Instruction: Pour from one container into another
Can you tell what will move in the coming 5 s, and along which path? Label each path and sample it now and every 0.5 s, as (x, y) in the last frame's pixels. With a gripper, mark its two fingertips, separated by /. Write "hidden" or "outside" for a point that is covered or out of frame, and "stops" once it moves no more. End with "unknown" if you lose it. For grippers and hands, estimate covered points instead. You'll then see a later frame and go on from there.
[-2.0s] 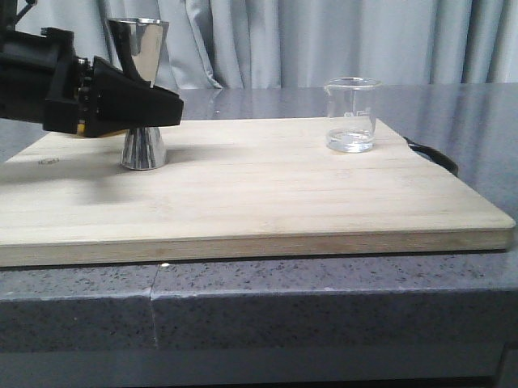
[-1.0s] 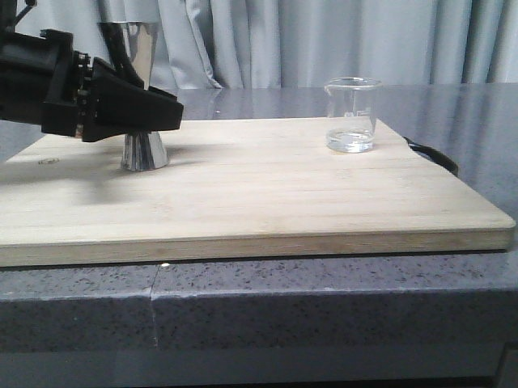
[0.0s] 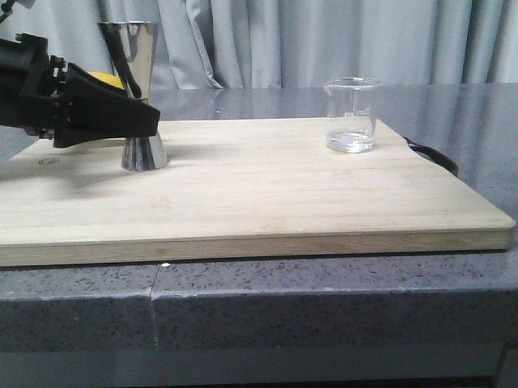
robot's left gripper: (147, 112)/(155, 118) (133, 123)/(141, 126) (118, 98)/(122, 102) (15, 15)/(23, 14) outside stops

